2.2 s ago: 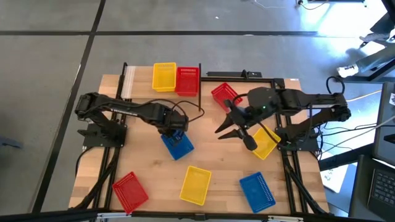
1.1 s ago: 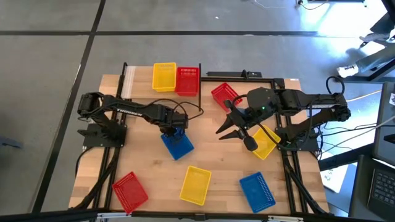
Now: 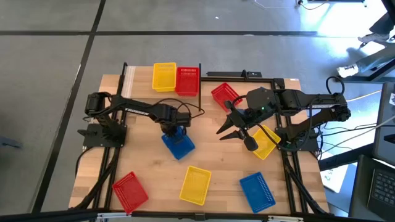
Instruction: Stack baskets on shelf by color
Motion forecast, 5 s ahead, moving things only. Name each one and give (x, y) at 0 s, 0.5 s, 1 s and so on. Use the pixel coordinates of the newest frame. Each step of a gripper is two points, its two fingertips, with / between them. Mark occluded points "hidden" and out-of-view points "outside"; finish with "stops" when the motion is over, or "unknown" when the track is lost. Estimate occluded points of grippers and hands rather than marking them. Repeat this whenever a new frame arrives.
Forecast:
blue plastic basket: (178, 144) (171, 132) (164, 121) (158, 103) (145, 87) (136, 81) (133, 84) (135, 84) stops
robot's left gripper: (171, 134)/(171, 134) (163, 136)/(163, 136) (154, 117)/(154, 117) (152, 90)/(152, 90) (139, 71)/(139, 71) (131, 65)/(131, 65) (132, 70)/(132, 70) (135, 69)/(135, 69) (136, 67)/(136, 69) (136, 61)/(136, 63) (139, 89)/(139, 89)
robot's right gripper: (220, 140)/(217, 135) (220, 140)/(217, 135) (220, 140)/(217, 135) (220, 140)/(217, 135) (220, 139)/(217, 134) (217, 130)/(215, 125) stops

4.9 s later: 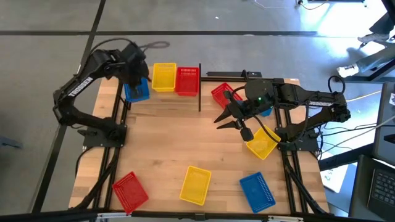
robot's left gripper: (141, 82)/(141, 83) (140, 109)/(140, 109) (137, 105)/(137, 105) (137, 96)/(137, 96) (138, 93)/(138, 93) (147, 102)/(147, 102) (165, 112)/(165, 112) stops
robot's right gripper: (217, 128)/(214, 123) (216, 128)/(214, 123) (213, 113)/(213, 107) (213, 113)/(213, 107) (214, 113)/(213, 107) (227, 111)/(227, 105) (238, 111)/(240, 108) (229, 106)/(232, 105) (224, 109)/(227, 107) stops

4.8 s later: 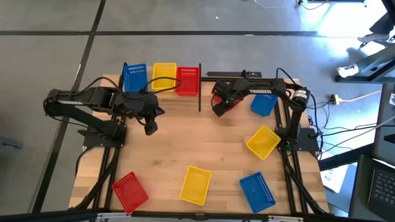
red plastic basket: (226, 97) (228, 97) (229, 98) (224, 96) (218, 93) (210, 88) (200, 80) (195, 75) (189, 75) stops
robot's left gripper: (165, 112)/(165, 112) (165, 112)/(165, 112) (165, 112)/(165, 112) (165, 112)/(165, 112) (165, 112)/(165, 112) (165, 112)/(165, 112) (165, 108)/(165, 108) (165, 106)/(165, 106) stops
robot's right gripper: (224, 109)/(227, 107) (224, 108)/(226, 106) (227, 109)/(228, 109) (232, 107)/(232, 107) (229, 105)/(229, 105) (225, 99)/(225, 99) (212, 83)/(212, 83) (205, 75)/(205, 75) (199, 72)/(199, 72) stops

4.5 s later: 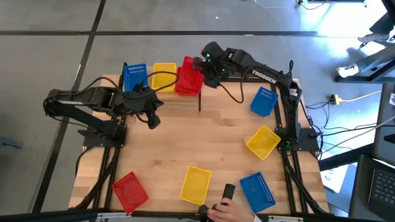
robot's left gripper: (164, 103)/(164, 103) (164, 103)/(164, 103) (164, 103)/(164, 103) (164, 103)/(164, 103) (164, 103)/(164, 103) (160, 91)/(160, 91) (160, 91)/(160, 91) (159, 91)/(159, 91) (159, 92)/(159, 92) (159, 92)/(159, 92) (160, 99)/(160, 99)
robot's right gripper: (201, 73)/(201, 73) (201, 73)/(201, 73) (202, 73)/(199, 72) (200, 68)/(197, 66) (200, 62)/(200, 62) (194, 59)/(194, 59) (187, 62)/(187, 62) (188, 65)/(188, 65) (189, 61)/(189, 61) (189, 60)/(189, 60) (187, 80)/(187, 80)

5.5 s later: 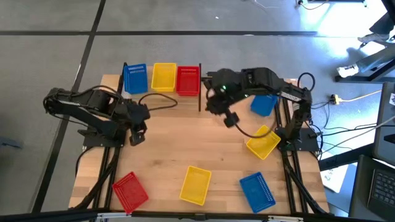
yellow plastic basket: (196, 185) (196, 185) (196, 185) (196, 185) (196, 185) (196, 185) (196, 175) (196, 166) (196, 153) (193, 141) (188, 130)
robot's left gripper: (147, 129)/(147, 129) (143, 142)/(143, 142) (141, 146)/(141, 146) (141, 146)/(141, 146) (141, 146)/(141, 146) (141, 146)/(141, 146) (141, 146)/(141, 146) (141, 146)/(141, 146) (145, 147)/(145, 149) (164, 133)/(165, 136) (170, 126)/(172, 130)
robot's right gripper: (206, 111)/(206, 111) (216, 150)/(216, 150) (211, 168)/(211, 167) (205, 172)/(205, 166) (200, 170)/(201, 165) (200, 172)/(200, 167) (198, 168)/(198, 168) (198, 156)/(198, 156) (201, 137)/(201, 137) (200, 121)/(200, 121) (198, 114)/(198, 114)

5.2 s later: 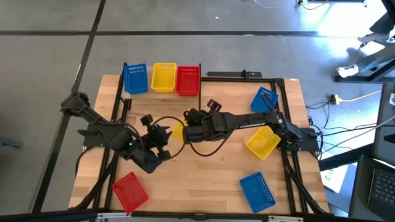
yellow plastic basket: (186, 126) (187, 124) (189, 118) (189, 109) (188, 107) (187, 106) (187, 107) (186, 109) (185, 113) (185, 117) (184, 119)
robot's left gripper: (172, 128)/(173, 132) (174, 131)/(175, 135) (171, 135)/(173, 138) (169, 124)/(171, 128) (171, 117)/(173, 120) (172, 114)/(174, 117) (174, 116)/(175, 120) (174, 111)/(176, 114) (176, 111)/(177, 114) (176, 114)/(176, 114) (176, 115)/(176, 115)
robot's right gripper: (198, 114)/(198, 114) (198, 112)/(198, 112) (202, 106)/(202, 106) (205, 96)/(205, 96) (203, 96)/(203, 96) (202, 96)/(202, 96) (202, 97)/(202, 97) (201, 99)/(201, 99) (199, 101)/(199, 101) (197, 107)/(198, 106) (196, 110)/(199, 105)

